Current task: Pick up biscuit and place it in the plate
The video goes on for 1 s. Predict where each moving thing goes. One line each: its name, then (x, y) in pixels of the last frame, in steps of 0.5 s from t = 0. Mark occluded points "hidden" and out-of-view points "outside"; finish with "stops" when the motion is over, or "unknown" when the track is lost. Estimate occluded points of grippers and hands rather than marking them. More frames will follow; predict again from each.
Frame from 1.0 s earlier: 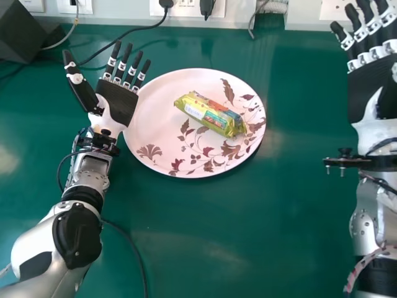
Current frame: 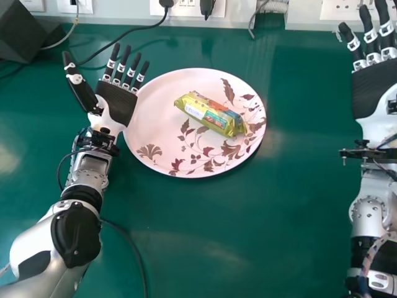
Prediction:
robot's left hand: (98, 47) (96, 46) (90, 46)

